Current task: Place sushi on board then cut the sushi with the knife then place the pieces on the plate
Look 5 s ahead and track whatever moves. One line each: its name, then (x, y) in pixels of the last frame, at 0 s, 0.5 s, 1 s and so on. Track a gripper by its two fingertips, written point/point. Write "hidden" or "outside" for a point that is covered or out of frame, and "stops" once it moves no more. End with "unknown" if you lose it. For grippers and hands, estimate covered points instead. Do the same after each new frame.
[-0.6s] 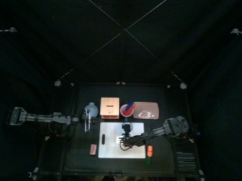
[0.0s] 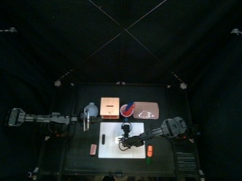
right gripper: (124, 145)/(124, 136) (126, 133)/(126, 125) (129, 121)/(128, 113) (134, 109)/(131, 103) (133, 107)/(130, 102) (131, 108)/(127, 104) (130, 110)/(126, 106) (131, 112)/(126, 108) (131, 112)/(126, 108) (131, 111)/(126, 107) (130, 108)/(126, 105)

